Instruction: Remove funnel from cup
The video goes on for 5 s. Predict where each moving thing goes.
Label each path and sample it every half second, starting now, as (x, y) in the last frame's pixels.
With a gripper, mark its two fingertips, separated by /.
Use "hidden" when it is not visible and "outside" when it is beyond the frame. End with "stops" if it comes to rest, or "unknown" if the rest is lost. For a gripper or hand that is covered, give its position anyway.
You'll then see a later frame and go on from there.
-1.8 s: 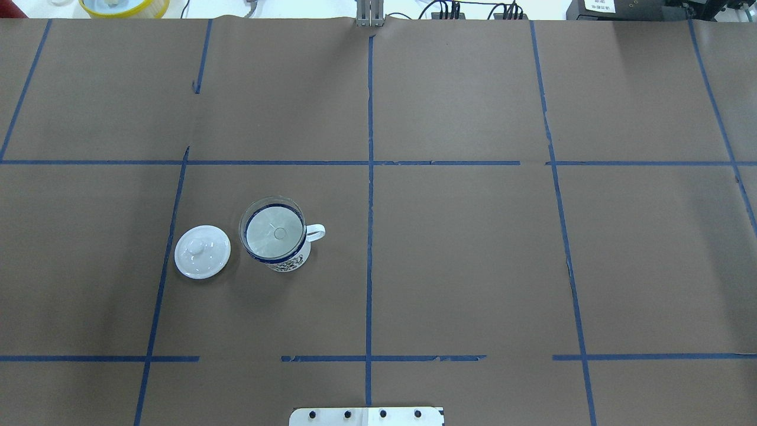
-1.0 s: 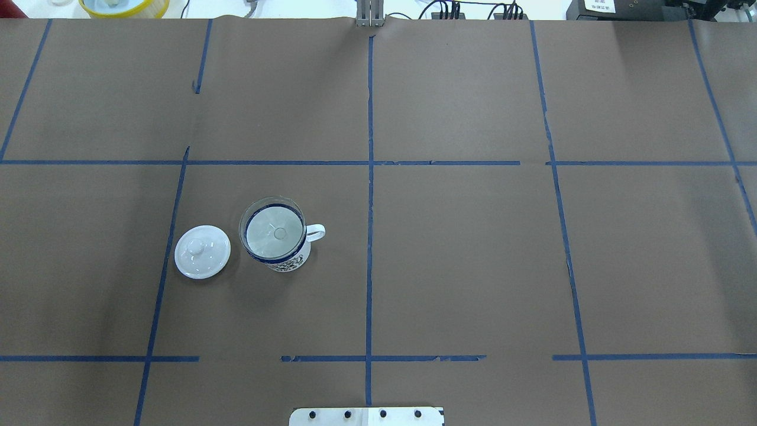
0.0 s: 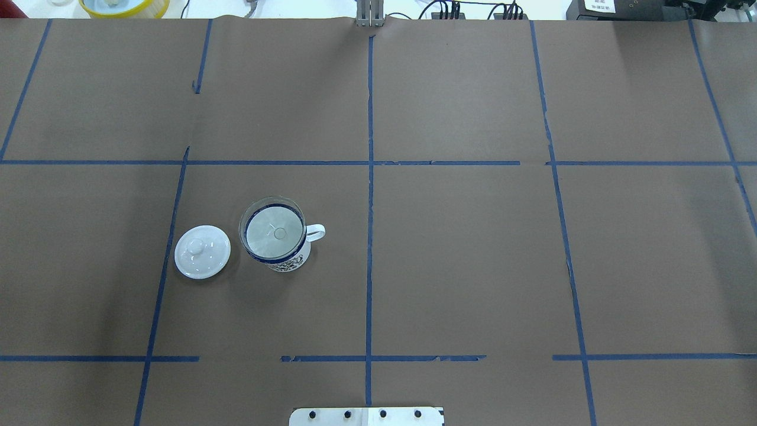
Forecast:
clear funnel: (273, 231) (273, 231) (273, 231) (273, 231) (273, 231) (273, 231) (273, 231) (273, 231) (273, 231) (270, 223) (259, 194)
robot's left gripper: outside outside (18, 123)/(68, 104) (137, 137)/(181, 107) (216, 169)/(254, 133) (250, 202)/(285, 166) (268, 218)/(300, 181) (274, 217)/(297, 189) (285, 207)/(291, 201) (288, 203)/(289, 202) (271, 154)/(272, 153)

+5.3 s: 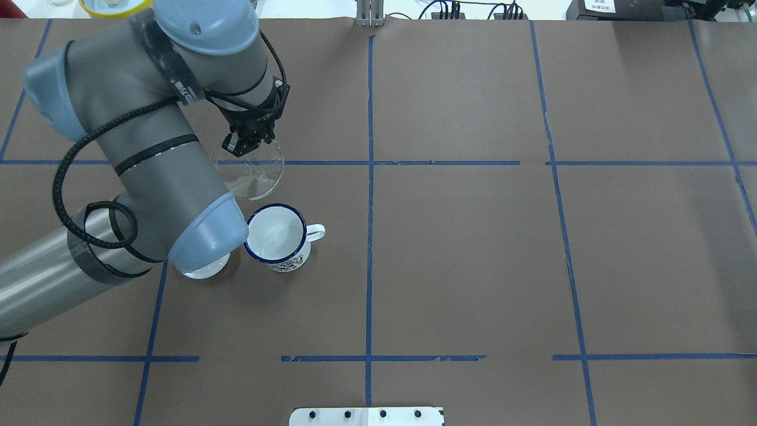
clear funnel: (250, 167) (244, 84) (243, 68) (247, 86) (253, 117) (249, 125) (246, 124) (242, 119) stops
robot's left gripper: (264, 107)/(264, 105) (256, 51)/(257, 50) (245, 36)/(245, 34) (250, 58)/(251, 57) (256, 95)/(256, 94) (252, 102)/(252, 101) (247, 99)/(247, 98) (242, 96)/(242, 95) (242, 96)/(243, 93) (234, 112)/(244, 76) (228, 139)/(249, 103)

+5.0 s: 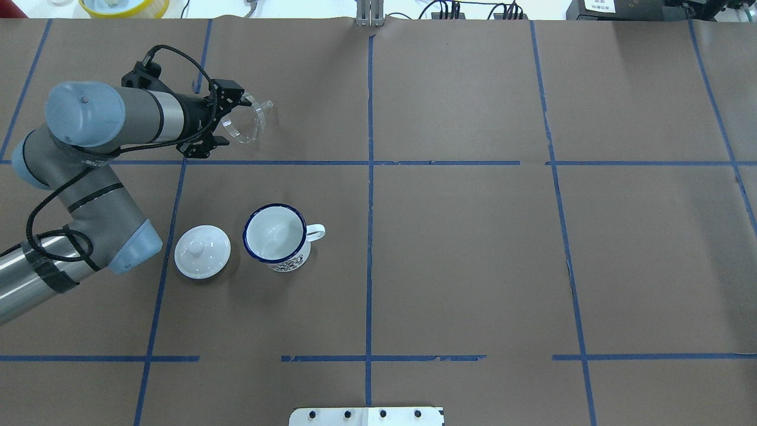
white round lid: (202, 252) (202, 252) (202, 252) (202, 252) (202, 252) (203, 250) (205, 239) (215, 211) (234, 214) (260, 222) (266, 226)
robot's left gripper: (227, 140)/(248, 105) (194, 169)/(227, 138) (165, 216)/(205, 189) (176, 245)/(216, 219) (178, 257)/(215, 234) (191, 254)/(209, 241) (189, 241)/(205, 229) (200, 212)/(217, 199) (233, 215)/(249, 202) (250, 223)/(265, 210) (258, 228)/(273, 215)

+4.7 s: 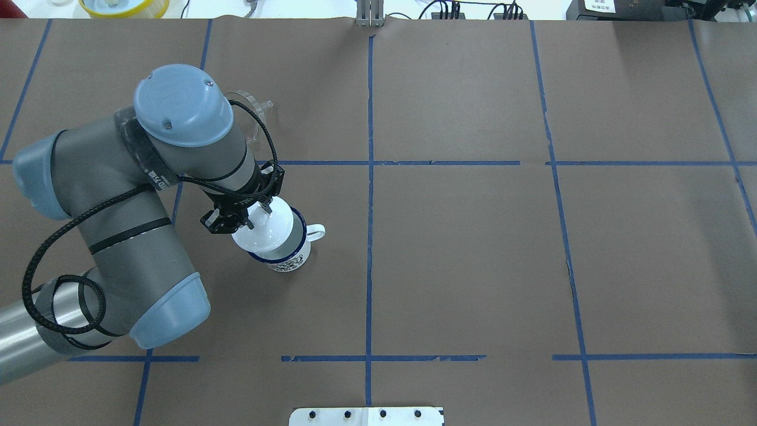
robot's left gripper: (254, 226)/(269, 214) (259, 227)/(274, 215) (261, 232)/(276, 219) (255, 236)/(283, 213) (229, 209)/(270, 182) (103, 128)/(159, 111) outside outside outside outside outside

